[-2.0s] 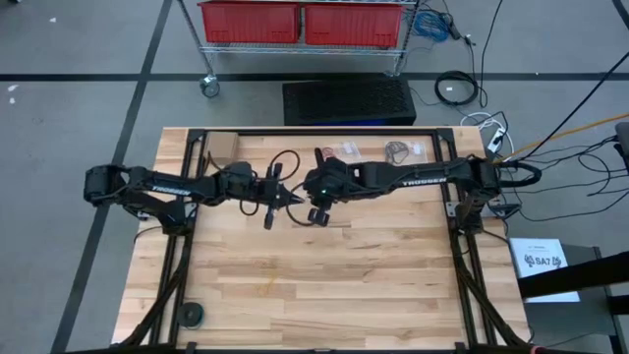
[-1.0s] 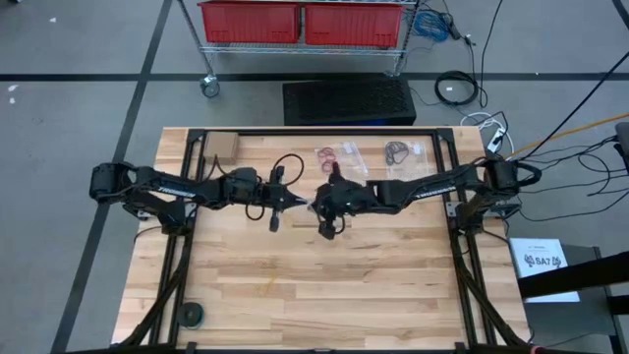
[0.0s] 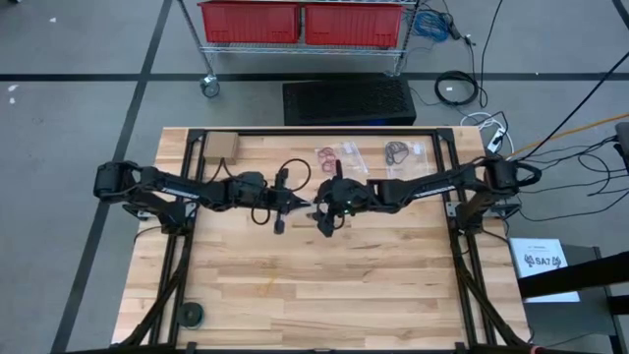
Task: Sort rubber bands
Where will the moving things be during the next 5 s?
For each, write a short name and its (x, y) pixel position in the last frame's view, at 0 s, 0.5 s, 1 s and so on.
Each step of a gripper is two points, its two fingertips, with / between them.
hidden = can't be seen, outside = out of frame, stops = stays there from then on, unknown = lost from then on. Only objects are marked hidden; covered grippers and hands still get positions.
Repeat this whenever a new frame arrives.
clear zip bag with yellow rubber bands: (316, 213) (313, 191) (294, 169) (278, 159) (272, 156) (277, 161) (282, 174) (282, 190) stops
yellow rubber band: hidden (281, 206) (281, 206) hidden hidden hidden hidden (290, 182) stops
robot's left gripper: (310, 203)/(310, 203) (296, 183)/(296, 183) (274, 162)/(274, 162) (260, 154)/(260, 154) (259, 154)/(259, 154) (262, 158)/(262, 158) (265, 165)/(265, 165) (268, 177)/(268, 177) (268, 180)/(268, 180) stops
robot's right gripper: (305, 216)/(310, 204) (320, 202)/(325, 188) (305, 209)/(310, 198) (281, 217)/(287, 204) (284, 214)/(285, 211) (287, 205)/(287, 205) (288, 191)/(288, 191) (292, 182)/(292, 182) stops

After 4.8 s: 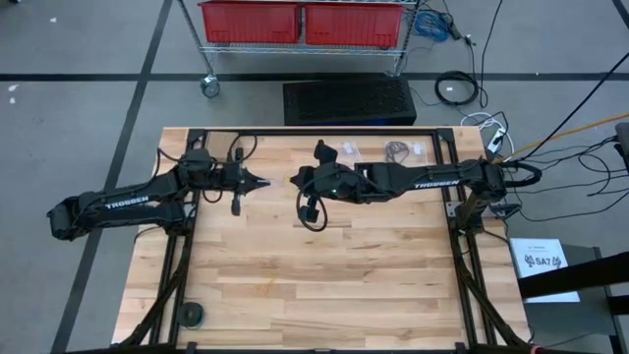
yellow rubber band: (287, 180) (288, 181) (289, 182) (288, 185) (287, 188) (287, 189) (288, 192) (290, 193) (290, 195) (289, 200) (290, 202)
robot's right gripper: (291, 179)/(291, 179) (293, 179)/(293, 179) (293, 181)/(293, 181) (291, 184)/(291, 184) (290, 187)/(290, 187) (290, 190)/(290, 190) (291, 192)/(291, 192) (293, 187)/(293, 187) (291, 191)/(291, 191) stops

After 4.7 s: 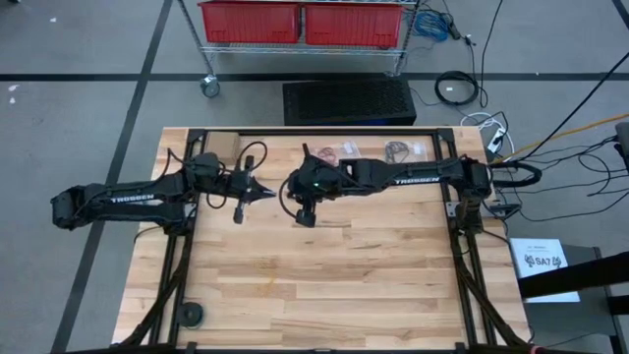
robot's left gripper: (275, 194)/(275, 194) (278, 193)/(278, 193) (279, 193)/(279, 193) (277, 184)/(277, 184) (268, 183)/(268, 183) (262, 183)/(262, 183) stops
robot's right gripper: (289, 195)/(289, 195) (287, 197)/(287, 196) (288, 203)/(290, 194) (307, 200)/(308, 192) (292, 243)/(292, 242) (277, 270)/(276, 261) (270, 286)/(269, 268) (267, 276)/(267, 265) (268, 256)/(269, 255) (272, 241)/(272, 241) (271, 200)/(271, 200)

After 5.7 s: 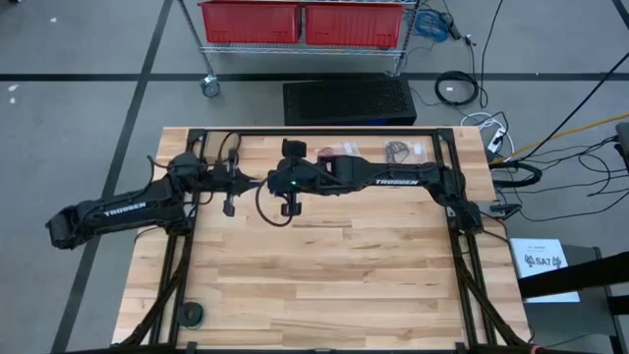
clear zip bag with yellow rubber bands: (279, 194) (280, 193) (282, 193) (282, 192) (282, 192) (286, 194) (293, 199) stops
robot's left gripper: (263, 183)/(263, 183) (264, 180)/(264, 180) (264, 180)/(264, 180) (264, 180)/(264, 180) (264, 182)/(264, 182) (265, 182)/(265, 182) (274, 188)/(274, 188) stops
robot's right gripper: (274, 176)/(274, 176) (278, 178)/(278, 178) (280, 175)/(280, 175) (272, 184)/(272, 184) (274, 177)/(274, 177) (274, 193)/(274, 192) (278, 195)/(278, 186) (283, 187)/(284, 177) (318, 185)/(318, 184) (327, 192)/(327, 192) (329, 206)/(329, 206)

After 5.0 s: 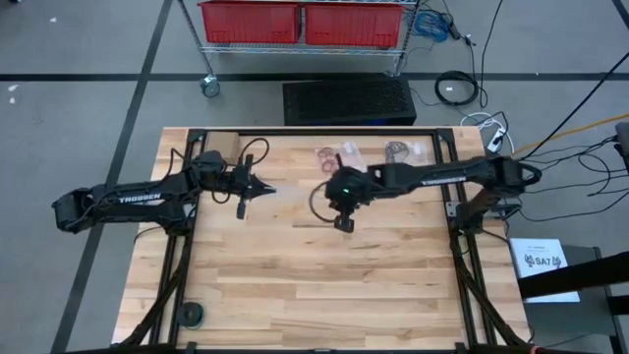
robot's right gripper: (329, 206)/(329, 206) (331, 206)/(331, 206) (328, 199)/(328, 199) (321, 197)/(321, 197) (312, 187)/(312, 187) (318, 191)/(319, 189) (315, 192)/(317, 186) (313, 194)/(313, 193) (314, 195)/(314, 195) (313, 204)/(316, 195) (317, 195)/(319, 191)

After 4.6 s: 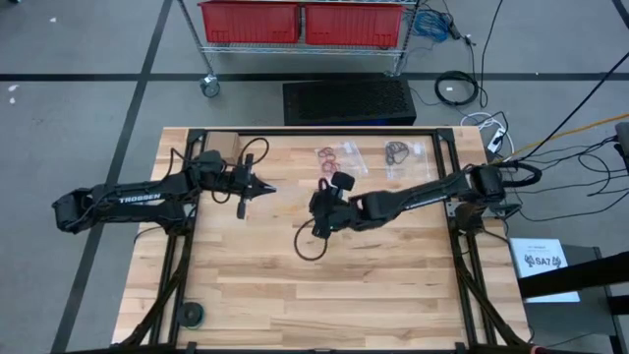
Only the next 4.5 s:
yellow rubber band: (307, 197) (306, 197) (304, 200) (301, 203) stops
robot's right gripper: (313, 202)/(317, 193) (318, 193)/(318, 192) (323, 192)/(323, 191) (307, 190)/(307, 190) (293, 192)/(293, 192) (292, 194)/(292, 194) (292, 191)/(294, 186) (286, 201)/(288, 191) (290, 200)/(292, 191) (324, 198)/(325, 193)

